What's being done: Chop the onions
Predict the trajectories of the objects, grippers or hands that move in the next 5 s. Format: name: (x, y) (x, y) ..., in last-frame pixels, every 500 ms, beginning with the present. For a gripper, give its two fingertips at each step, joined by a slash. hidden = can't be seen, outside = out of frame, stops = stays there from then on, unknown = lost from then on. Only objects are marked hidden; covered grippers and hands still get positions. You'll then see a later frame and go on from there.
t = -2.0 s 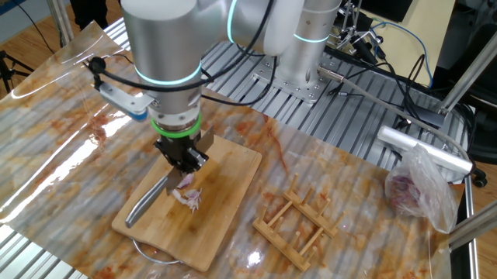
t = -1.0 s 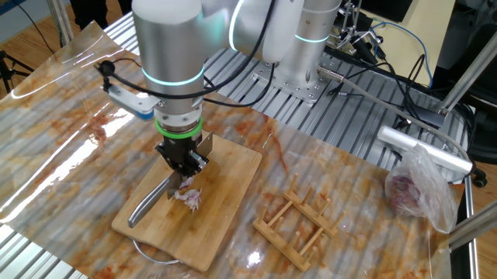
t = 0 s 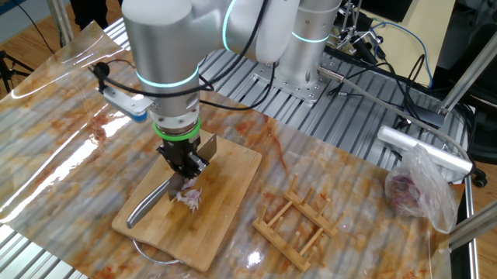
steel cleaver: (177, 177) (180, 175) (181, 177) (183, 177) (184, 177) (185, 177) (184, 172) (184, 169) (181, 172) stops
gripper: (186, 181)/(186, 180) (189, 180)/(189, 180) (190, 182)/(190, 181) (192, 182)/(191, 182) (193, 182)/(192, 182) (193, 182)/(193, 182) (193, 178)/(193, 177) (191, 172)/(191, 171) (189, 170)/(189, 169) (188, 177)/(188, 177) (189, 177)/(188, 177)

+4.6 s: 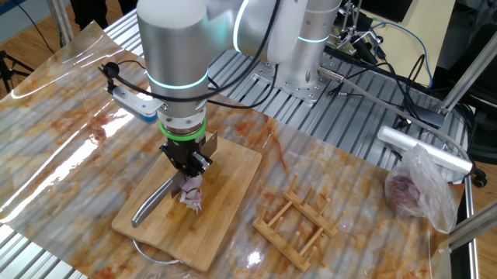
steel cleaver: (179, 175) (179, 172) (180, 168) (187, 163) (212, 160) (239, 162) (259, 169) (259, 170) (260, 172) (267, 181) (276, 195)
gripper: (188, 179)/(188, 178) (188, 179)/(187, 179) (189, 170)/(189, 170) (193, 166)/(193, 165) (218, 164)/(218, 164) (250, 168)/(249, 167) (264, 174)/(264, 173) (264, 175)/(264, 174) (264, 173)/(264, 173) (273, 183)/(273, 183) (282, 196)/(282, 196)

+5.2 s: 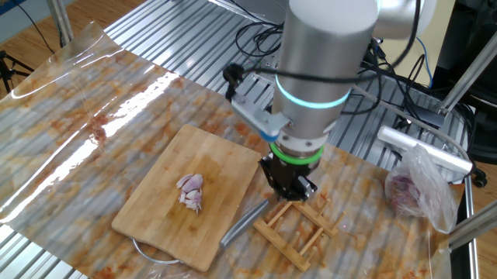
steel cleaver: (278, 199) (278, 207) (278, 213) (277, 213) (277, 214) (276, 215) (276, 216) (275, 215) stops
gripper: (282, 201)/(282, 200) (282, 212)/(281, 211) (281, 215)/(280, 214) (280, 216)/(279, 215) (279, 216)/(279, 216) (279, 217)/(278, 217) (279, 217)/(278, 216) (284, 217)/(277, 211) (286, 200)/(280, 194) (270, 181)/(263, 176) (249, 170)/(241, 166)

